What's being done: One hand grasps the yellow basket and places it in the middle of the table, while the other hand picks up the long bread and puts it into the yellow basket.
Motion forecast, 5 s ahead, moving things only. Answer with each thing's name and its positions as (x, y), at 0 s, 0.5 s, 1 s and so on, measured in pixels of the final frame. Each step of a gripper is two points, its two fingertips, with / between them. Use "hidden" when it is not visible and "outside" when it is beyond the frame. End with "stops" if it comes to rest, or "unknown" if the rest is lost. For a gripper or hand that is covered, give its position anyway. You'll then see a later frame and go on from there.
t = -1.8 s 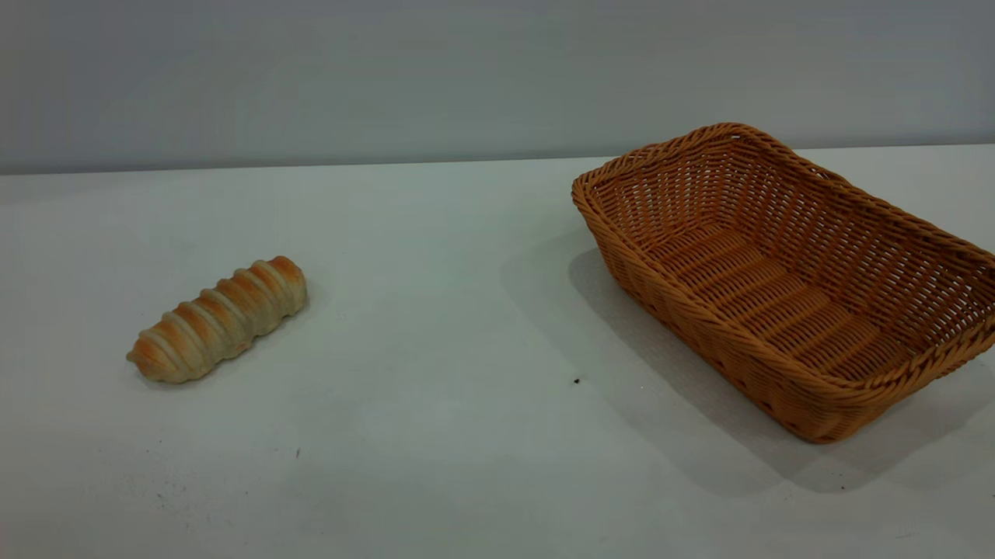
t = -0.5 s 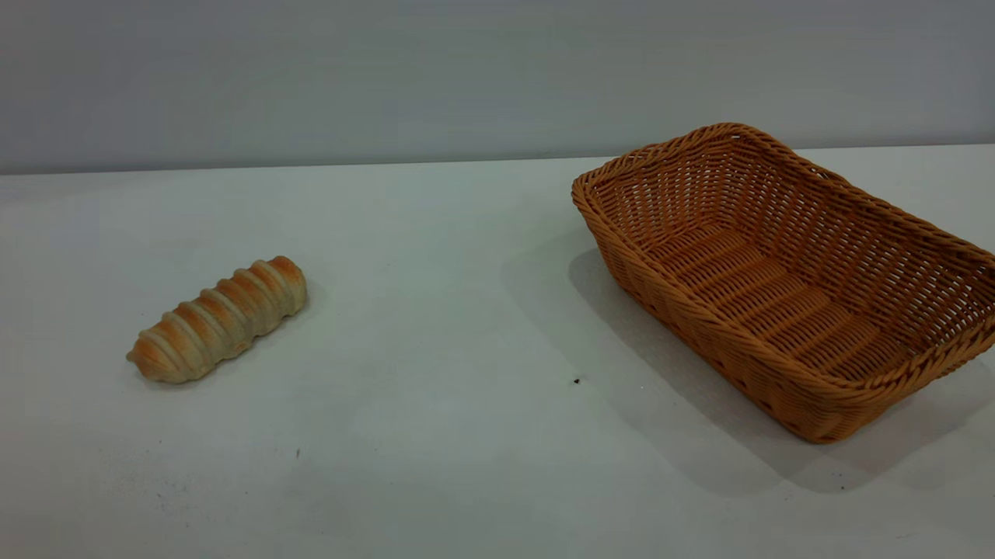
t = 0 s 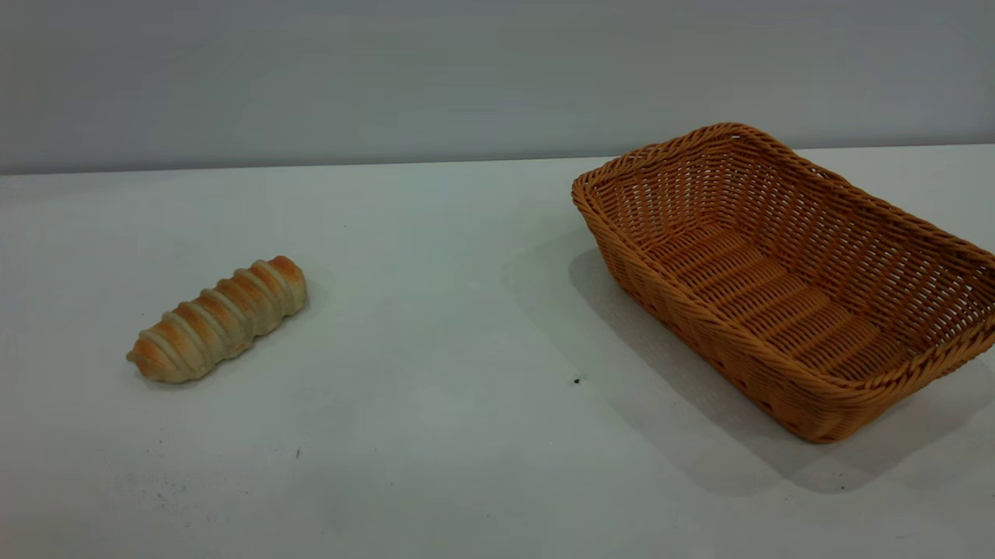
woven wicker basket: (793, 281) (793, 281) (793, 281) (793, 281) (793, 281) (793, 281) (793, 281) (778, 283) (727, 292) (658, 301) (501, 317)
robot's right gripper: outside outside outside outside outside (929, 270)/outside (937, 282)/outside (934, 338)/outside (937, 370)/(956, 382) (859, 305)/(873, 312) (696, 274)/(709, 278)

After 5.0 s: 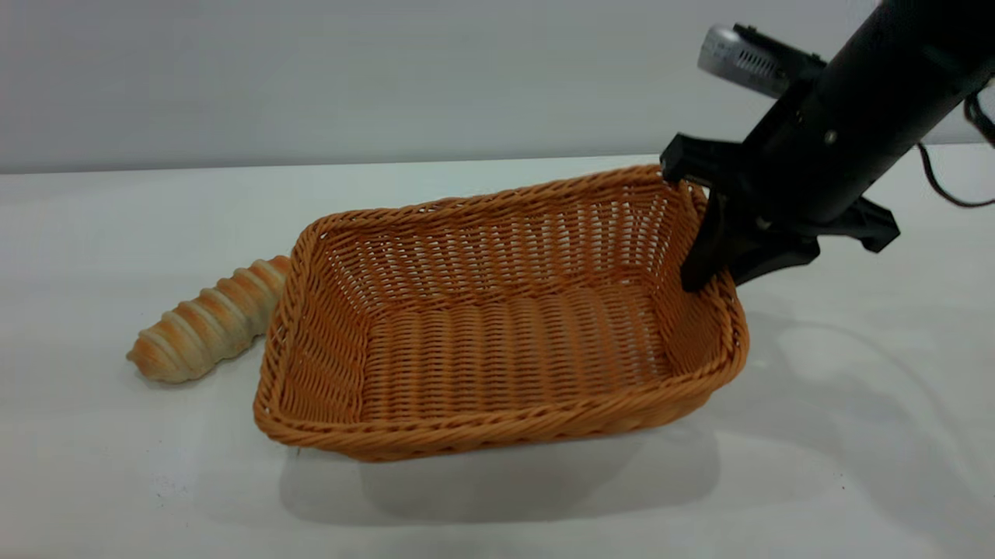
long ridged bread: (219, 320) (219, 320) (219, 320) (219, 320) (219, 320) (219, 320) (220, 319) (231, 247) (300, 140) (465, 220) (432, 370)
robot's left gripper: outside outside outside outside/(58, 227) (91, 237)/(145, 240) (156, 295)/(202, 298) (186, 329)/(229, 332) (198, 286)/(204, 287) (278, 112)/(285, 113) (436, 192)/(443, 194) (418, 179)/(479, 201)
robot's right gripper: (696, 274)/(709, 278) (679, 254)/(739, 268) (681, 188)/(746, 191) (707, 70)/(767, 63) outside outside outside outside outside outside outside

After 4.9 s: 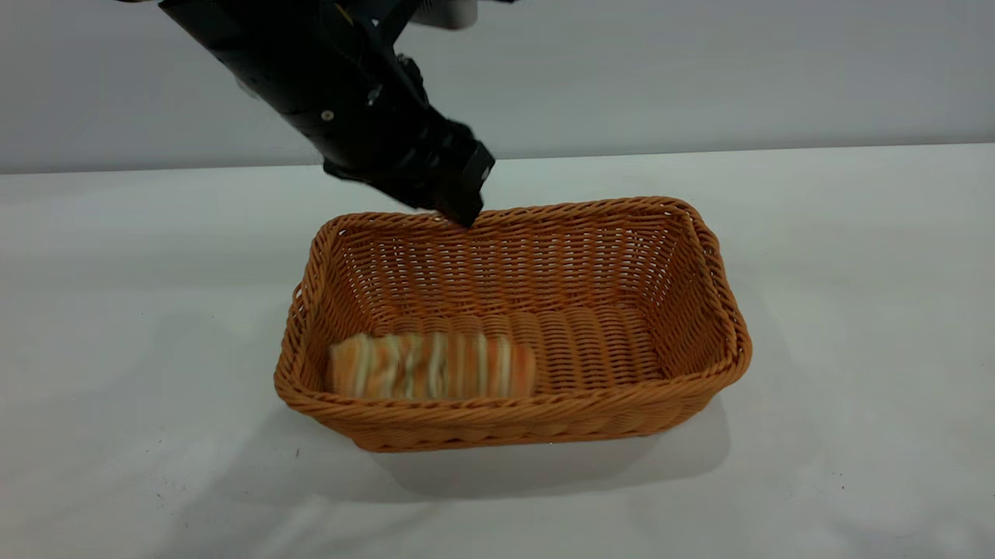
robot's left gripper: (421, 193)/(471, 211) (402, 88)/(456, 118) outside outside outside outside outside outside outside outside outside

